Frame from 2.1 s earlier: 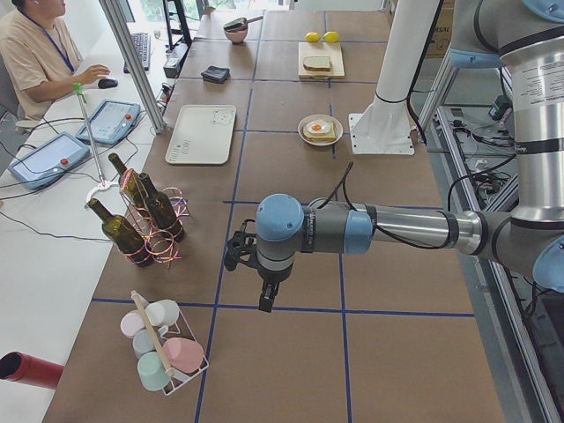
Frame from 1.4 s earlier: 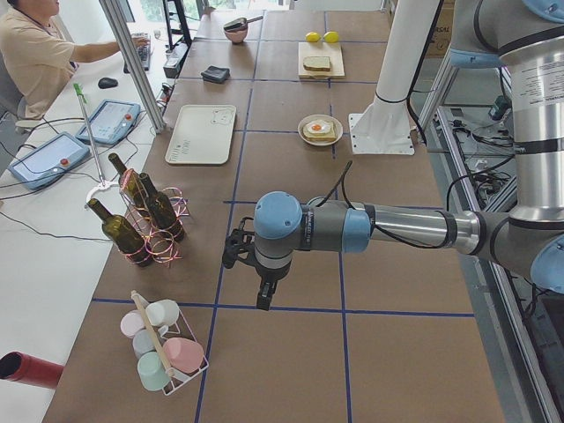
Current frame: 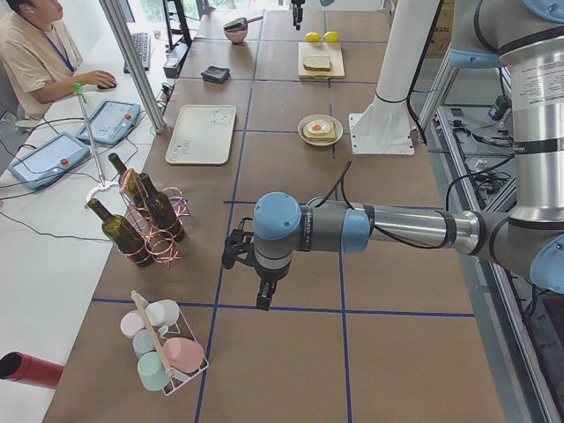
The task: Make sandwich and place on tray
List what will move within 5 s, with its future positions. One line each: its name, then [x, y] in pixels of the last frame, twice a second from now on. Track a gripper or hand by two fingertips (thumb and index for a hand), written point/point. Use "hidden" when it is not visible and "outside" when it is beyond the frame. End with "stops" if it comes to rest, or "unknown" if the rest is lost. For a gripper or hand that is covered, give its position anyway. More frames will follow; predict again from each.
plain bread slice: [316, 63] [316, 63] [316, 63] [316, 63] [316, 63] [317, 63] [317, 64] [318, 64] [311, 66] [309, 80] [314, 103]
hand on the left: [106, 79]/[116, 81] [100, 67]/[109, 68] [94, 55]/[101, 54] [75, 40]/[77, 37] [56, 25]/[53, 20] [44, 20]/[39, 14] [42, 22]/[38, 16] [42, 22]/[39, 15] [43, 24]/[40, 17] [44, 24]/[42, 17] [45, 23]/[44, 14]
robot's right gripper: [300, 33]/[297, 29] [311, 51]/[309, 47] [315, 59]/[313, 56] [318, 61]/[316, 58] [318, 61]/[317, 59] [319, 62]/[318, 61] [318, 62]/[318, 62] [318, 60]/[318, 59] [312, 58]/[312, 58] [300, 71]/[300, 72] [312, 102]/[312, 102]

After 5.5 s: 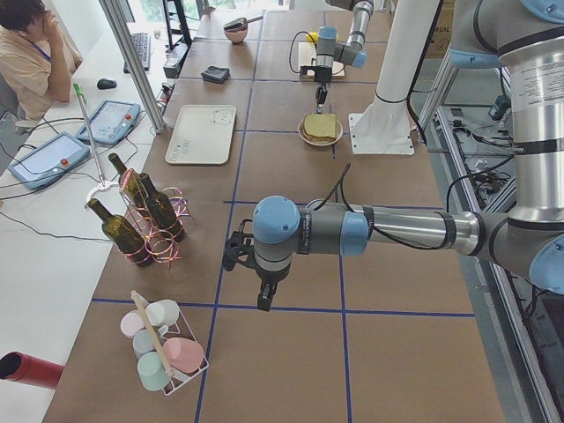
hand on the left: [46, 21]/[46, 11] [47, 21]/[47, 11] [47, 21]/[47, 11] [49, 22]/[53, 12] [53, 24]/[63, 15] [52, 25]/[62, 16] [52, 26]/[61, 18] [47, 25]/[53, 16] [51, 27]/[55, 19] [68, 33]/[73, 29] [79, 43]/[85, 44]
robot's left gripper: [266, 304]/[276, 272] [266, 304]/[276, 272] [267, 304]/[276, 272] [266, 303]/[276, 271] [248, 289]/[261, 258] [216, 260]/[236, 234] [232, 217]/[250, 194] [267, 176]/[278, 154] [299, 155]/[301, 134] [311, 150]/[310, 133] [316, 154]/[315, 139]
robot's right gripper: [320, 116]/[320, 116] [320, 118]/[320, 118] [312, 111]/[311, 109] [289, 90]/[289, 85] [276, 64]/[275, 57] [283, 34]/[279, 28] [296, 15]/[292, 9] [302, 10]/[299, 4] stops

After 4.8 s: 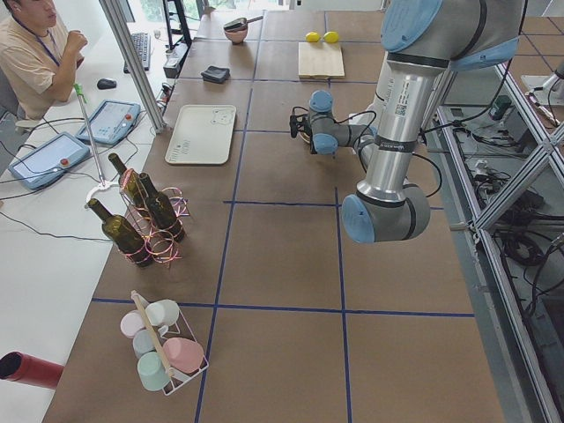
plain bread slice: [321, 127] [321, 127] [321, 126] [320, 126] [316, 124] [283, 116] [252, 117] [221, 119] [203, 121] stops
round white plate: [320, 130] [320, 130] [320, 130] [319, 129] [315, 127] [283, 119] [252, 120] [221, 121] [203, 123] stops
bread slice with fried egg: hidden [319, 130] [319, 129] [319, 128] [315, 127] [283, 119] [252, 121] [221, 123] [203, 125] stops
hand on the left: [78, 36]/[83, 35] [81, 53]/[87, 56] [81, 57]/[88, 61] stops
robot's left gripper: [313, 153]/[312, 137] [319, 152]/[319, 142] [322, 149]/[321, 142] [321, 146]/[321, 145] [311, 142]/[311, 141] [281, 134]/[281, 133] [240, 128]/[240, 128] [215, 129]/[215, 129] [206, 139]/[206, 136] [199, 142]/[201, 126] [209, 148]/[213, 129]

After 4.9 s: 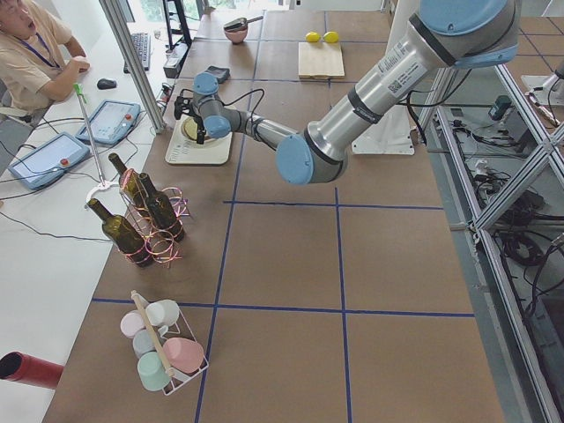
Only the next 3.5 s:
robot's left gripper: [205, 146]/[209, 127] [236, 164]/[242, 145] [248, 222]/[261, 200] [262, 289]/[275, 262] [285, 309]/[292, 278] stops

